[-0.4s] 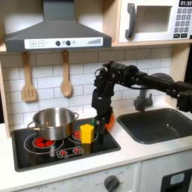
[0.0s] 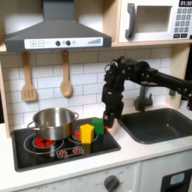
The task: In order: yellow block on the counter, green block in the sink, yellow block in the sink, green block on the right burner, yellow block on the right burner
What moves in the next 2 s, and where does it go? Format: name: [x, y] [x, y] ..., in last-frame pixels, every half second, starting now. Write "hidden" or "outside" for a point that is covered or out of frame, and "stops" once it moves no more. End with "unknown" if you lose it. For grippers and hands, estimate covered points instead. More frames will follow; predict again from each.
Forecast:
gripper: [113, 119] [124, 124] [131, 128] stops

